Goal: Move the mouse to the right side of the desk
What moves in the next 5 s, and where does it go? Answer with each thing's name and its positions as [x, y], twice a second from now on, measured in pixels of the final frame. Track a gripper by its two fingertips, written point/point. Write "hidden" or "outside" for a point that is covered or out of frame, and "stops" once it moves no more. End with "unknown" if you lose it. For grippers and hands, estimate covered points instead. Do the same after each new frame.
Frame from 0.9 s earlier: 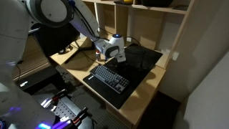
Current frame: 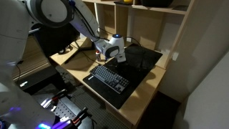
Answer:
black computer mouse: [125, 69] [128, 62] [137, 52] [138, 56] [142, 66] [141, 74] [143, 84] [143, 87] [141, 85] stops
gripper: [119, 71]/[123, 66] [125, 64]/[128, 59] [133, 53]/[134, 46] [133, 60]/[135, 54] [130, 65]/[133, 58] [132, 74]/[137, 68] [138, 83]/[145, 79] [139, 85]/[146, 82] [136, 82]/[144, 81] [137, 81]/[145, 81] [137, 82]/[145, 84]

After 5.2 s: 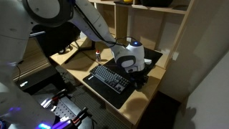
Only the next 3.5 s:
black computer mouse: [138, 86] [135, 84] [134, 85] [134, 82] [133, 84] [132, 89] [131, 95] [129, 94]
gripper: [136, 82]/[143, 84] [134, 82]/[140, 86] [134, 82]/[140, 86] [133, 79]/[140, 83] [132, 82]/[139, 85] [130, 86]/[137, 91] [129, 83]/[137, 89] [129, 81]/[136, 87]

